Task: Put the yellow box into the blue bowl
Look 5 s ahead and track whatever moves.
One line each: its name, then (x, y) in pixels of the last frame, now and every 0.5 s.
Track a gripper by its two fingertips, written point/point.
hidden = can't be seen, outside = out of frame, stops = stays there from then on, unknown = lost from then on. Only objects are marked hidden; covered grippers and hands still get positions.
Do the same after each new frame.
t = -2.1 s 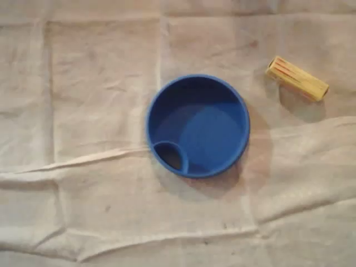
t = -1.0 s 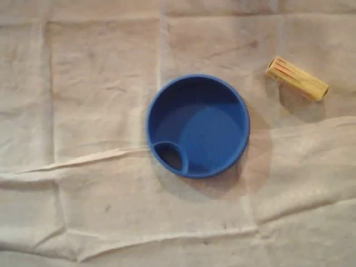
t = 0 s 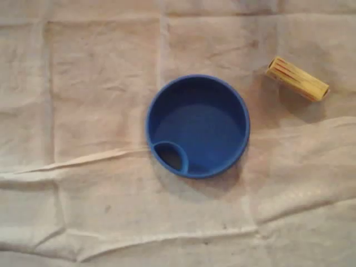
yellow box: (297, 79) (297, 79) (297, 79) (297, 79) (297, 79) (297, 79) (297, 79) (297, 79) (297, 79) (298, 75) (300, 69)
black robot gripper: outside (294, 3)/(295, 2) (308, 26)/(309, 24) (330, 63)/(332, 60) (337, 104)/(340, 90) (319, 115)/(334, 84) (305, 114)/(326, 79) (300, 112)/(321, 76) (302, 112)/(322, 76) (309, 105)/(324, 77) (316, 91)/(324, 77)

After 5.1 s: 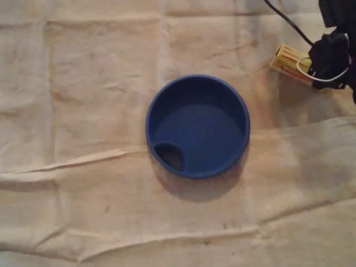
yellow box: (301, 68) (302, 67) (300, 60) (261, 60) (234, 76) (207, 93) (186, 110) (187, 123) (191, 133) (196, 137) (196, 137)
black robot gripper: (317, 88)/(324, 77) (318, 87)/(325, 76) (315, 82)/(322, 70) (276, 81)/(282, 68) (248, 97)/(253, 83) (219, 112)/(224, 98) (195, 127)/(200, 112) (190, 141)/(197, 122) (190, 144)/(196, 129) (196, 132)/(197, 129) outside

